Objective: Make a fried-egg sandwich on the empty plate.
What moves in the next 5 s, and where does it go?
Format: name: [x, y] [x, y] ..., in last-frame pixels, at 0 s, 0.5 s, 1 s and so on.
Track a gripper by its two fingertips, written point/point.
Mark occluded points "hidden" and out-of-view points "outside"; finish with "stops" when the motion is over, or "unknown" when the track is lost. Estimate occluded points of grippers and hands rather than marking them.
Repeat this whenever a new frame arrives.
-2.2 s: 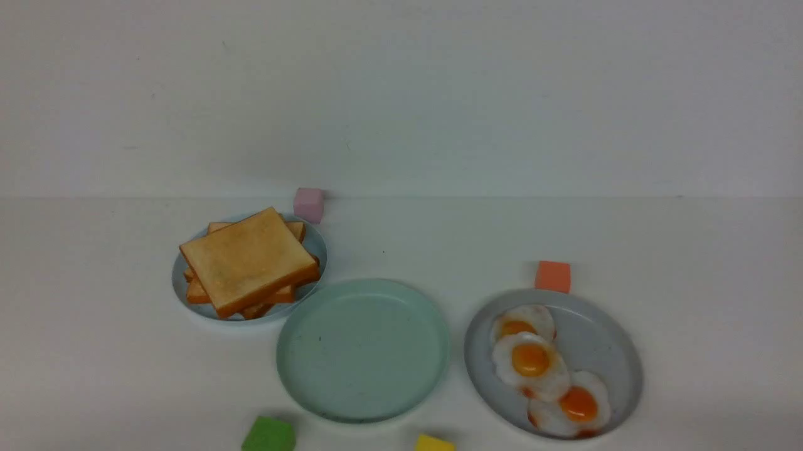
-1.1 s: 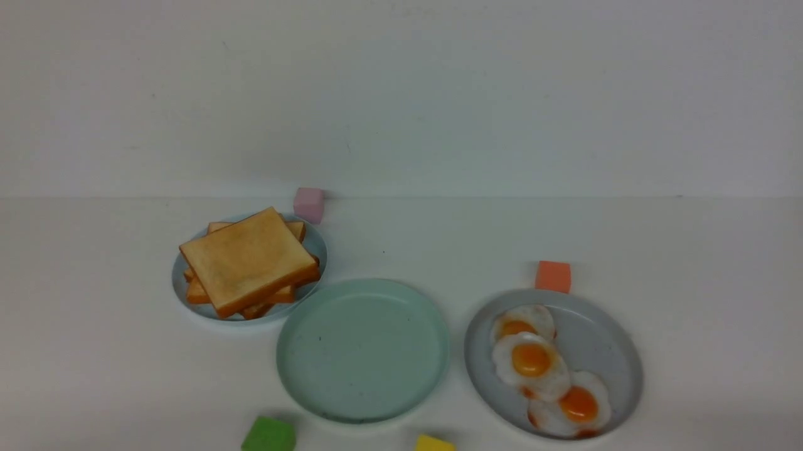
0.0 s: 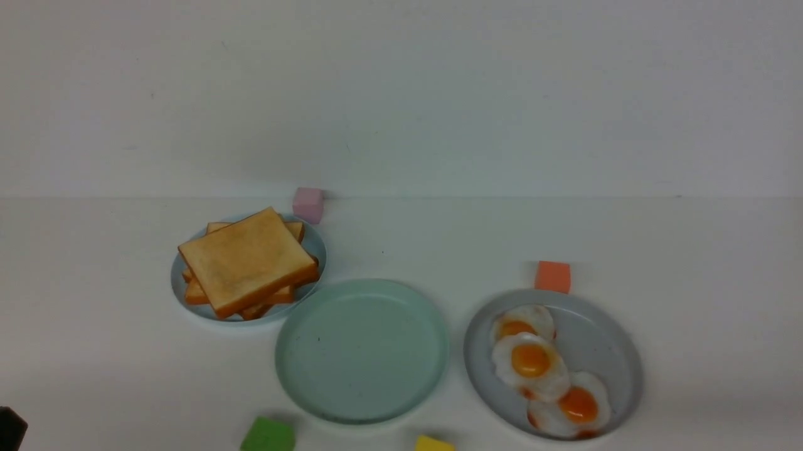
slice of toast: [248, 261] [248, 261] [248, 261] [248, 261] [248, 261] [249, 259] [250, 251] [252, 243] [349, 304] [358, 340] [360, 347]
robot's left gripper: outside/[7, 426] outside outside [130, 348]/[158, 327] [195, 277]/[227, 263] [190, 274]/[218, 257] [201, 281]/[220, 269] [196, 251]/[198, 250] [311, 303]/[313, 302] [316, 328]/[319, 328] [291, 332]/[322, 327]
robot's right gripper: outside outside outside [661, 418]/[688, 419] outside [618, 448]/[642, 445] [608, 446]/[632, 445] [605, 449]/[629, 448] [605, 445]/[630, 444] [611, 446]/[636, 444] [594, 329]/[632, 324]

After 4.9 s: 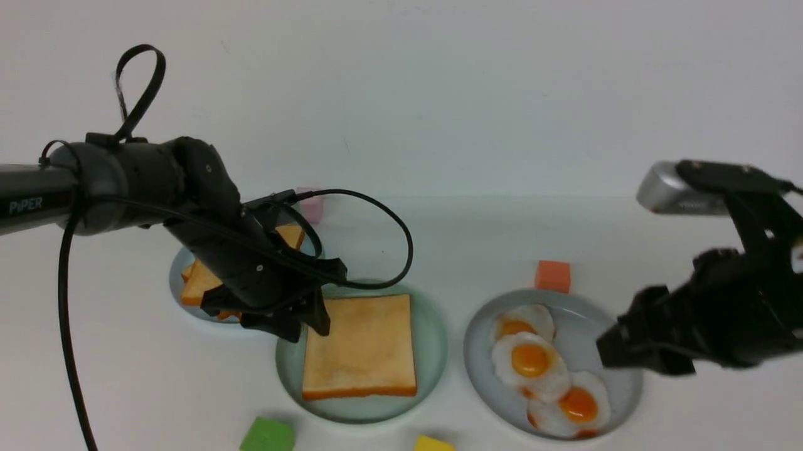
fried egg: [531, 366] [531, 366] [531, 366] [531, 366] [531, 366] [527, 358] [407, 306] [369, 320] [367, 336] stops
robot's left gripper: [300, 335]/[327, 329] [236, 257]/[261, 256] [209, 347]/[209, 347] [193, 405]/[193, 405] [193, 405]/[193, 405] [192, 405]/[192, 406] [190, 406]/[191, 407] [189, 407]/[191, 409] [188, 407]/[192, 410] [203, 362]/[210, 365] [242, 277]/[253, 273]
robot's right gripper: [602, 353]/[640, 347] [594, 324]/[628, 325] [555, 336]/[577, 340] [549, 345]/[571, 349] [543, 351]/[557, 355] [547, 348]/[552, 349] [445, 274]/[450, 274] [386, 310]/[391, 310] [378, 318]/[395, 318] [467, 236]/[494, 234] [485, 320]/[516, 297]

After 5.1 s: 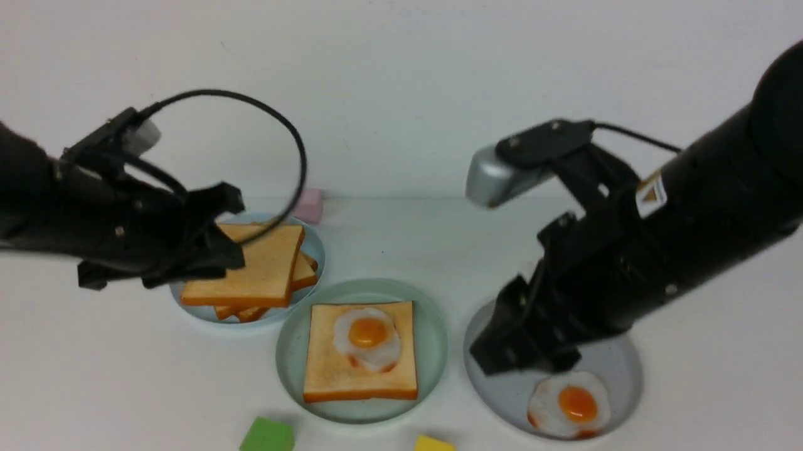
slice of toast: [245, 264] [245, 264] [245, 264] [245, 264] [244, 263] [241, 242] [353, 294] [378, 315] [372, 320] [369, 326] [368, 331]
robot's left gripper: [224, 264]/[240, 256] [186, 269]/[218, 258] [188, 284]/[220, 275] [181, 274]/[211, 268] [191, 290]/[217, 283] [187, 265]/[193, 263] [307, 326]/[314, 324] [328, 340]/[334, 339] [321, 343]/[327, 342] [319, 355]/[325, 353] [306, 366]/[333, 362]
robot's right gripper: [482, 357]/[511, 329] [477, 410]/[505, 375] [485, 425]/[513, 389] [486, 428]/[514, 392] [487, 429]/[514, 393] [493, 428]/[521, 393] [522, 395]/[559, 368] stops

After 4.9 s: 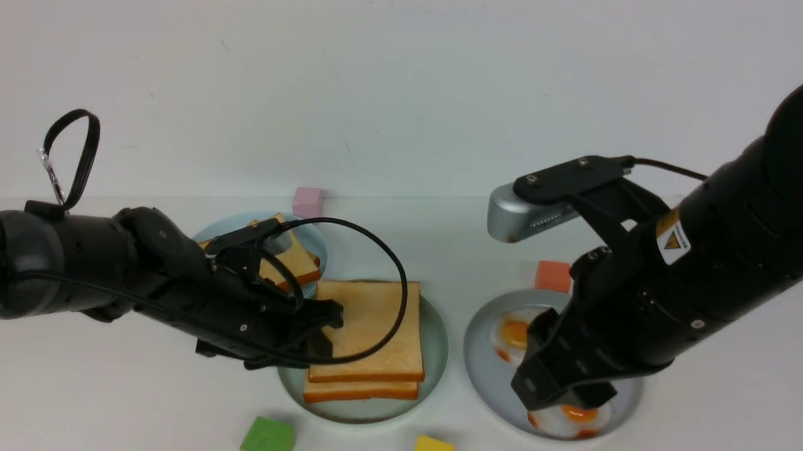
robot's left gripper: [313, 358]/[330, 354] [273, 350]/[307, 348] [229, 311]/[229, 311] outside outside outside outside outside stops
robot's right gripper: [523, 394]/[559, 367] [530, 378]/[549, 362] [616, 348]/[616, 348] [784, 433]/[784, 433] outside outside outside outside outside outside outside

